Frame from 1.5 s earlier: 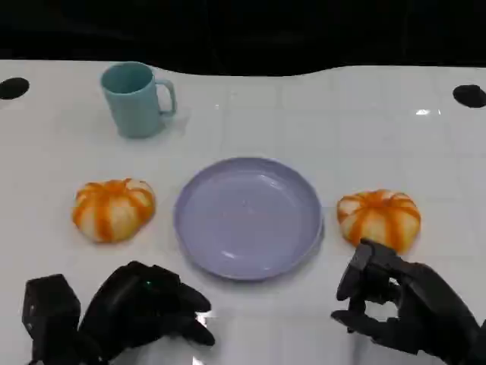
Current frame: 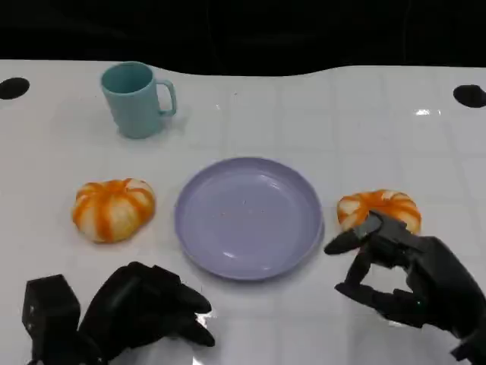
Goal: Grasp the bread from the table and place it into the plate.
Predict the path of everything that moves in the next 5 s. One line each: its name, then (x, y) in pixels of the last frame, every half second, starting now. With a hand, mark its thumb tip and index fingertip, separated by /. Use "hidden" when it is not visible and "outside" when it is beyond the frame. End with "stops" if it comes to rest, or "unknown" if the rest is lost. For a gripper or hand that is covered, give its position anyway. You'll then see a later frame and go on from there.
round orange-striped bread: (379, 222) (379, 222) (379, 222) (379, 222) (380, 222) (381, 222) (383, 221) (353, 212) (322, 204) (292, 195) (274, 206)
right robot hand: (335, 287)/(325, 250) (353, 276)/(336, 192) (374, 274)/(350, 183) (377, 265)/(350, 186) (378, 262)/(354, 195) (378, 259)/(357, 204) (379, 256)/(361, 214) (352, 248)/(333, 206) (324, 240)/(305, 198) (297, 232)/(277, 190) (280, 235)/(257, 185)

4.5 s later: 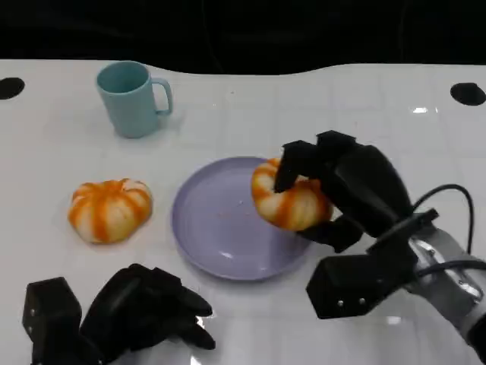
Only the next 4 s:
round orange-striped bread: (292, 195) (274, 206) (255, 218) (248, 231) (248, 237) stops
left robot hand: (215, 347)/(212, 312) (216, 347)/(213, 312) (218, 347)/(214, 313) (219, 348)/(215, 313) (220, 348)/(217, 313) stops
right robot hand: (297, 232)/(277, 190) (280, 235)/(257, 185) (263, 239)/(237, 181) (256, 243)/(231, 170) (265, 248)/(240, 176) (289, 257)/(277, 218) (324, 280)/(327, 264) (351, 311)/(357, 298) (353, 322)/(360, 311)

